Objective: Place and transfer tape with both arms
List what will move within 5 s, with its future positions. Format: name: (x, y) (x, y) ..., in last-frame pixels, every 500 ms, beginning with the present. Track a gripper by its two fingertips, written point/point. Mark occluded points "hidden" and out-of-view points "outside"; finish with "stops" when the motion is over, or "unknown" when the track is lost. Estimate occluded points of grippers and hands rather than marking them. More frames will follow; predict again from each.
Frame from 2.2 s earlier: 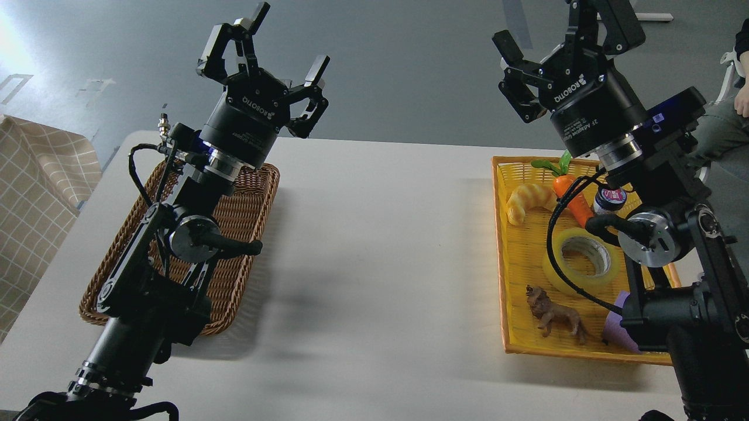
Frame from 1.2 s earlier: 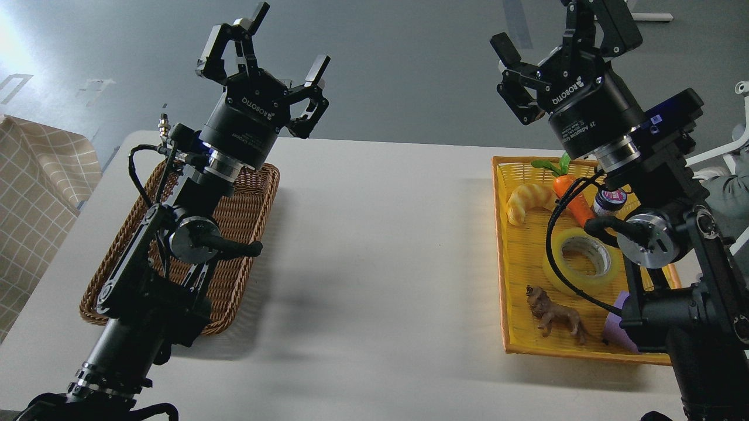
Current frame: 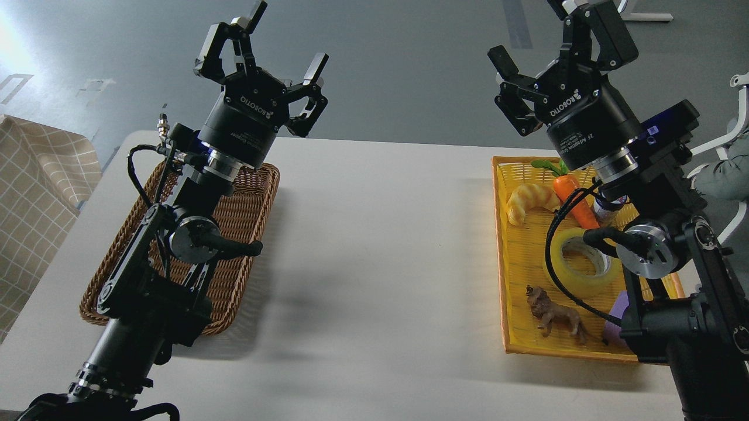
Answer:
robot's left gripper: (258, 2)/(316, 49) (255, 2)/(315, 48) (255, 8)/(314, 53) (256, 8)/(315, 54) (255, 13)/(314, 58) (257, 14)/(315, 58) (255, 18)/(313, 62) (261, 27)/(318, 70) (261, 36)/(317, 78) stops
robot's right gripper: outside/(496, 44) outside/(497, 42) outside/(513, 36) outside/(551, 39) (626, 50)/(631, 88) (633, 123)/(668, 137) (671, 108)/(706, 126) (658, 188)/(705, 201) (605, 230)/(654, 234) (595, 244)/(644, 245) (581, 247)/(628, 251)

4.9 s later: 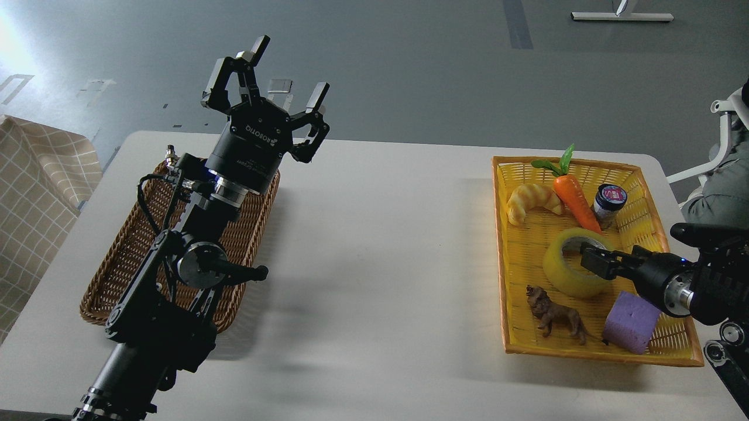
yellow tape roll: (580, 261) (580, 261) (580, 261) (580, 259) (580, 257) (579, 254) (561, 198) (530, 124) (435, 141) (381, 201) (389, 221)
robot's right gripper: (581, 247)/(628, 251) (581, 254)/(627, 259) (582, 253)/(625, 258) (592, 256)/(622, 261) (589, 252)/(613, 257) (594, 250)/(608, 253) (592, 197)/(606, 199) (552, 117)/(566, 118) (448, 134)/(462, 135) (393, 190)/(406, 188) (401, 213)/(414, 211)

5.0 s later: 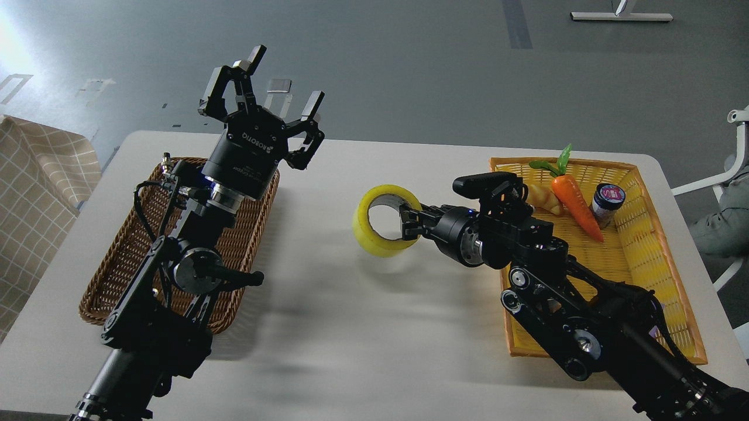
yellow tape roll: (389, 220) (392, 232) (396, 236) (401, 245) (406, 252) stops
robot's left gripper: (259, 48)/(314, 89) (255, 52)/(310, 93) (257, 52)/(312, 93) (257, 55)/(311, 95) (255, 55)/(310, 95) (256, 55)/(310, 95) (253, 54)/(307, 95) (258, 54)/(308, 97) (252, 55)/(301, 97) (260, 44)/(311, 87) (272, 34)/(317, 82)
robot's right gripper: (400, 212)/(413, 210) (404, 223)/(417, 221) (407, 226)/(420, 224) (411, 235)/(425, 234) (413, 241)/(435, 240) (406, 218)/(440, 215) (408, 147)/(452, 148) (419, 87)/(443, 117) (541, 15)/(511, 73) outside/(546, 57) (609, 2)/(550, 62)

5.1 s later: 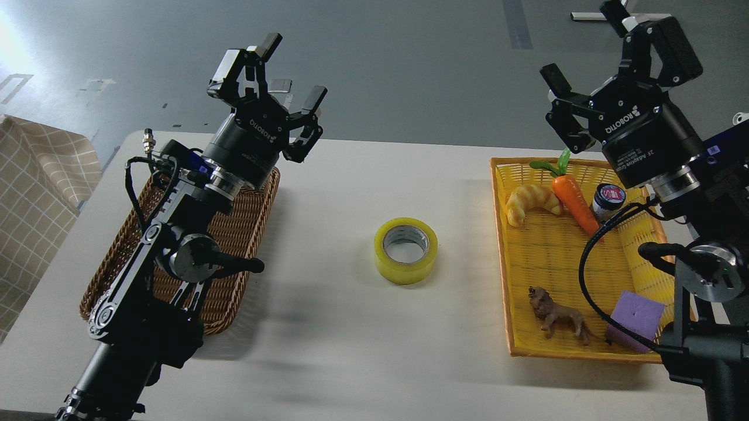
robot's left gripper: (274, 36)/(318, 84) (325, 70)/(325, 110) (392, 134)/(352, 153) (394, 170)/(347, 165) (402, 210)/(357, 200) (414, 219)/(370, 206) (422, 229)/(378, 217) (408, 235)/(365, 224) (405, 236)/(369, 227) (391, 239)/(381, 236) (384, 234)/(381, 234)
robot's right gripper: (609, 2)/(550, 62) outside/(549, 58) outside/(547, 57) outside/(543, 56) outside/(544, 54) outside/(543, 60) (602, 11)/(544, 71) (606, 11)/(547, 70) (603, 23)/(546, 80) (600, 37)/(545, 92) (598, 51)/(545, 105)

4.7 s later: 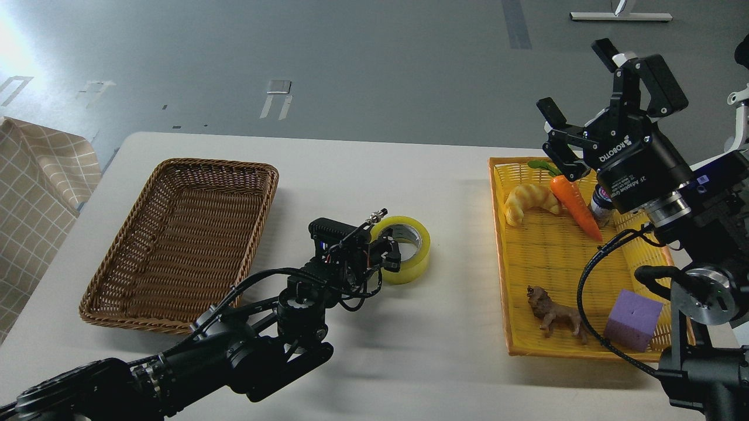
yellow tape roll: (398, 249) (407, 229) (417, 209) (355, 152) (262, 152) (217, 182) (202, 209) (190, 234) (191, 239) stops
robot's left gripper: (383, 237)/(379, 236) (398, 231)/(395, 230) (403, 196)/(400, 195) (337, 125)/(334, 124) (238, 120)/(238, 120) (176, 165)/(176, 165) (170, 203)/(169, 203) (173, 218)/(170, 217) (187, 230)/(152, 216) (188, 205)/(143, 190) (239, 110)/(212, 134)
robot's right gripper: (600, 40)/(545, 95) (598, 54)/(545, 107) (598, 55)/(545, 108) (597, 52)/(545, 105) (596, 52)/(545, 105) (594, 58)/(544, 110) (592, 64)/(543, 115) (593, 67)/(544, 118) (592, 75)/(544, 125) (592, 81)/(545, 131) (591, 70)/(543, 121)

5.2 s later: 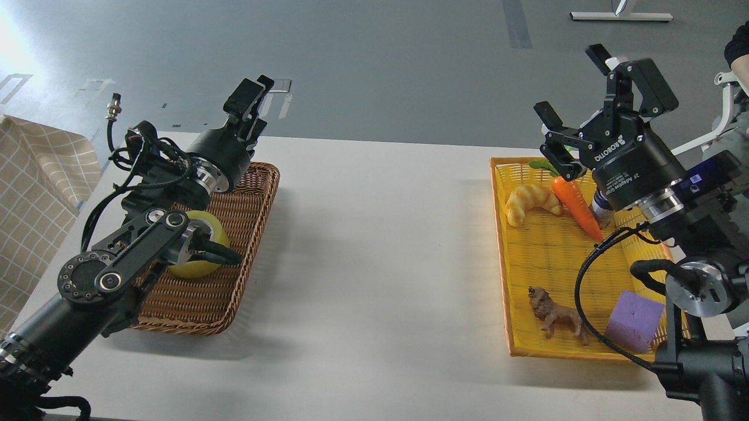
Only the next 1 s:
robot's left gripper: (265, 81)/(258, 119) (317, 34)/(341, 82) (295, 24)/(338, 72)
robot's right gripper: (593, 49)/(542, 102) (601, 9)/(547, 68) (586, 9)/(533, 68)

